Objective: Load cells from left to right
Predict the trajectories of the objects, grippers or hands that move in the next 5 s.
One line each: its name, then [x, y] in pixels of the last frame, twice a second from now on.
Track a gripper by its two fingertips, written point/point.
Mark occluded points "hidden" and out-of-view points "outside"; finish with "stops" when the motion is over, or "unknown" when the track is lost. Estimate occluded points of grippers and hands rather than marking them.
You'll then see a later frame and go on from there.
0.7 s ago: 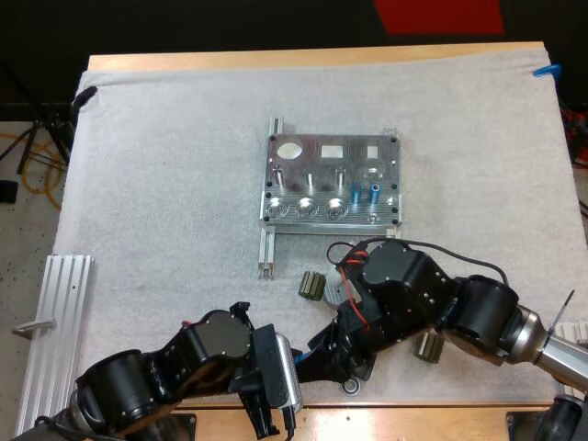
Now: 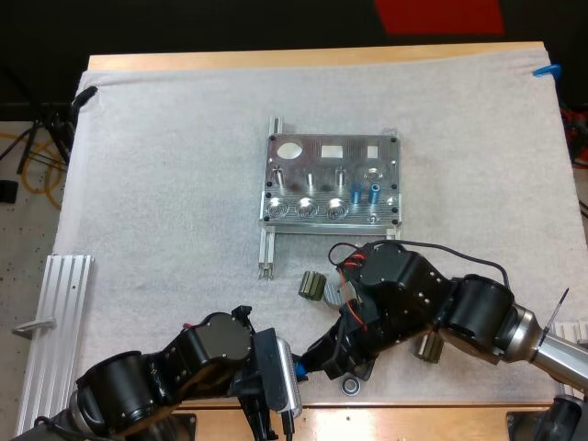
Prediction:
blue cylindrical cell: [300, 369] [311, 342] [318, 326] hidden hidden hidden hidden hidden hidden [391, 193] [392, 193]
robot's left gripper: [292, 374]/[302, 365] [276, 360]/[302, 337] [247, 302]/[259, 267] [237, 292]/[248, 257] stops
robot's right gripper: [314, 365]/[303, 354] [322, 352]/[311, 342] [339, 285]/[328, 275] [382, 200]/[372, 190] [398, 195]/[388, 187] [393, 190]/[383, 182] [389, 195]/[379, 188] [389, 192]/[379, 185] [386, 186]/[378, 177] [389, 187]/[381, 178] [393, 187]/[385, 178]

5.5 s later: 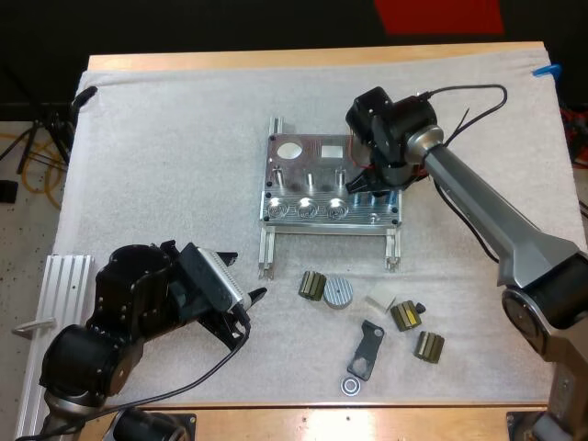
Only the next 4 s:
robot's left gripper: [239, 292]/[250, 259] [239, 292]/[250, 258] [215, 222]/[213, 185] [176, 198]/[168, 159] [162, 261]/[153, 227] [173, 372]/[162, 345] [182, 370]/[174, 340] [190, 330]/[182, 303] [190, 330]/[182, 303]
robot's right gripper: [403, 189]/[384, 168] [409, 161]/[380, 128] [432, 86]/[409, 44] [562, 61]/[554, 7] outside outside outside [578, 326]/[580, 295] [573, 331]/[573, 298]

